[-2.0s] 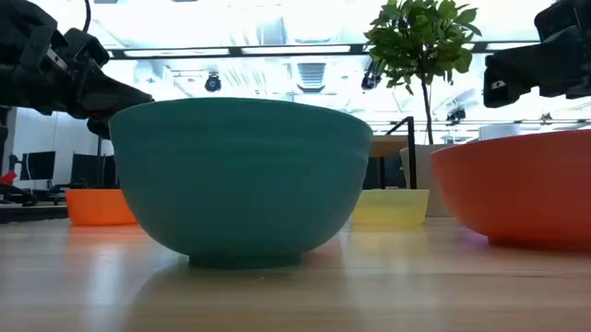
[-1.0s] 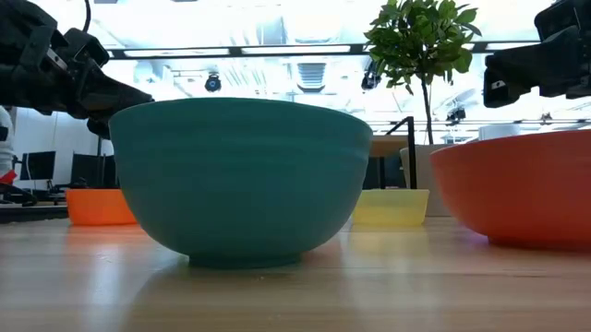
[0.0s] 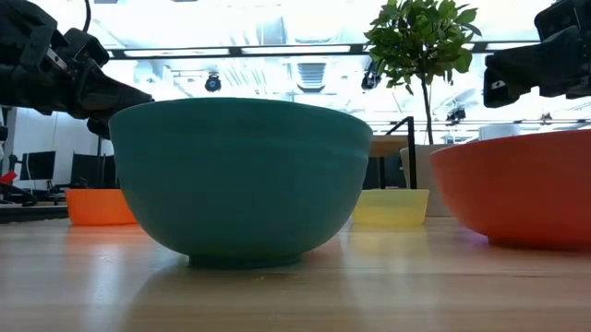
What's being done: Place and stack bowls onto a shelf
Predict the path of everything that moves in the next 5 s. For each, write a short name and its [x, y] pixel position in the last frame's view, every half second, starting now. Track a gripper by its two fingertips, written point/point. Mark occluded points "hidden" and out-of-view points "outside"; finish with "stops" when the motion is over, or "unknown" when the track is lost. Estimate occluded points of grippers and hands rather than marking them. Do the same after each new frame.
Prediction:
large teal bowl: [241, 177] [241, 177] [241, 177] [241, 177] [241, 177] [241, 177] [244, 160] [252, 117] [259, 74] [285, 25] [286, 40]
robot's left gripper: [151, 105]/[149, 102] [153, 42]/[150, 37] [140, 7]/[138, 2] outside [190, 26]/[189, 19] [205, 57]/[203, 50] [218, 134]/[217, 115] [213, 172]/[216, 161] [214, 165]/[214, 165] [280, 46]/[280, 46] [268, 53]/[268, 53]
robot's right gripper: [494, 79]/[489, 81] [494, 26]/[489, 31] [462, 12]/[458, 17] [422, 5]/[419, 9] [420, 24]/[418, 28] [419, 33]/[417, 36] [418, 37]/[416, 41] [418, 49]/[416, 53] [416, 60]/[414, 64] [416, 67]/[413, 70] [416, 73]/[413, 76]

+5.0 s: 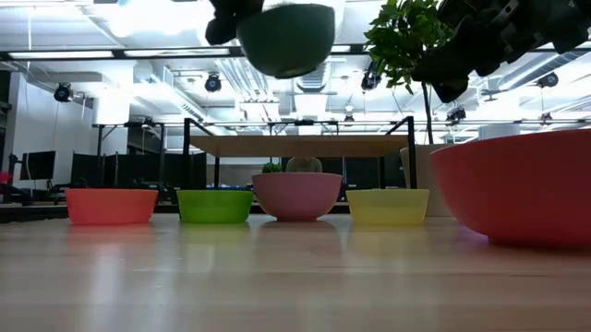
large teal bowl: [286, 40] [260, 91] [253, 107] [251, 115] stops
robot's left gripper: [268, 53]/[268, 53] [238, 92]/[238, 92] [230, 115]/[230, 115] [228, 115]/[230, 115] [237, 82]/[242, 80] [245, 38]/[245, 34] [209, 12]/[206, 5] [191, 25]/[187, 19] [194, 37]/[191, 30] [197, 62]/[195, 55] [196, 61]/[194, 54]
robot's right gripper: [416, 73]/[413, 76] [415, 73]/[413, 76] [415, 73]/[413, 76] [415, 73]/[413, 76] [414, 72]/[412, 76] [411, 77]/[409, 80] [379, 62]/[378, 65] [383, 130]/[383, 132] [389, 164]/[388, 164] [387, 159]/[387, 161] [391, 171]/[392, 172]

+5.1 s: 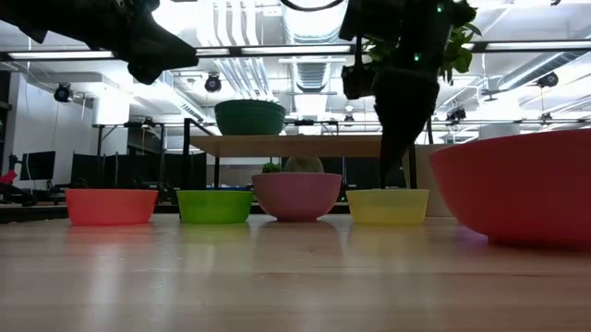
small yellow bowl: [388, 207] [386, 206] [375, 195] [342, 148] [324, 100] [344, 123] stops
robot's left gripper: [196, 61]/[194, 54] [196, 61]/[194, 55] [196, 61]/[194, 55] [197, 60]/[195, 53] [197, 60]/[194, 53] [197, 60]/[195, 52] [197, 56]/[195, 47] [170, 94]/[170, 85] [164, 109]/[165, 101] [157, 120]/[158, 112] [113, 127]/[116, 122]
robot's right gripper: [385, 176]/[386, 176] [383, 204]/[383, 202] [367, 195]/[367, 195] [331, 116]/[331, 116] [322, 95]/[322, 95] [334, 120]/[334, 120] [333, 115]/[335, 113] [329, 74]/[330, 74] [332, 50]/[331, 50] [350, 74]/[348, 74] [373, 98]/[371, 98]

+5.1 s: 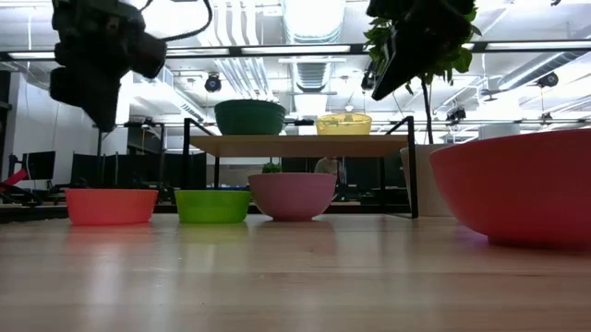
small orange bowl: [111, 207] [111, 207] [111, 207] [104, 207] [98, 207] [97, 207] [97, 207] [97, 207] [97, 197] [135, 143] [214, 83]
robot's left gripper: [103, 132]/[106, 128] [99, 162]/[103, 160] [109, 184]/[114, 187] [105, 205]/[107, 209] [105, 180]/[105, 180] [151, 81]/[151, 81] [94, 156]/[95, 159] [101, 198]/[106, 203] [103, 212]/[103, 212] [115, 144]/[115, 144] [248, 18]/[248, 18]
robot's right gripper: [377, 99]/[375, 99] [377, 78]/[376, 81] [375, 83]/[374, 85] [375, 83]/[374, 85] [375, 83]/[374, 85] [381, 89]/[379, 91] [381, 89]/[378, 91] [380, 88]/[378, 91] [379, 89]/[378, 92] [389, 76]/[386, 80] [409, 63]/[403, 69]

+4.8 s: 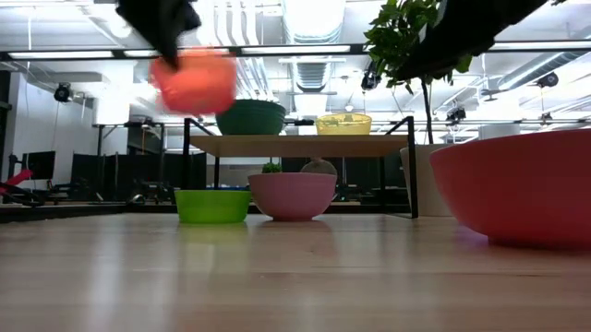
small orange bowl: [194, 82] [245, 85] [295, 87] [336, 92] [337, 105] [342, 113] [342, 113] [342, 114] [341, 121] stops
robot's left gripper: [180, 67]/[180, 67] [298, 5]/[298, 5] [329, 58]/[329, 58] [336, 85]/[336, 85] [335, 98]/[335, 98] [338, 95]/[339, 95] [348, 59]/[349, 58] [352, 87]/[352, 87] [352, 82]/[352, 82] [317, 56]/[317, 56] [248, 4]/[248, 4]
robot's right gripper: [404, 72]/[399, 77] [429, 42]/[421, 49] [454, 31]/[446, 39] [457, 36]/[448, 44] [457, 36]/[448, 44] [454, 40]/[446, 47] [454, 40]/[446, 47] [455, 44]/[447, 51] [451, 48]/[443, 54] [439, 57]/[434, 63] [423, 64]/[424, 72]

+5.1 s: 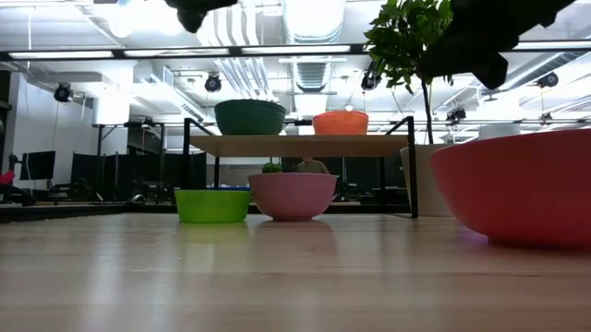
large red bowl: [545, 188] [545, 188] [545, 188] [545, 188] [545, 188] [469, 131] [341, 36] [295, 37] [268, 63] [253, 84] [254, 93]
robot's left gripper: outside [197, 8]/[197, 8] [186, 13]/[186, 13] [187, 13]/[187, 13] [189, 18]/[189, 18] [189, 18]/[189, 18] [189, 11]/[189, 11] outside outside stops
robot's right gripper: [421, 68]/[423, 76] [444, 87]/[449, 96] [512, 121]/[506, 128] [470, 146]/[464, 149] [478, 178]/[463, 179] [474, 188]/[474, 188] [346, 68]/[346, 68] [280, 47]/[280, 47] [276, 74]/[276, 74] [276, 93]/[276, 93] [274, 89]/[281, 94]

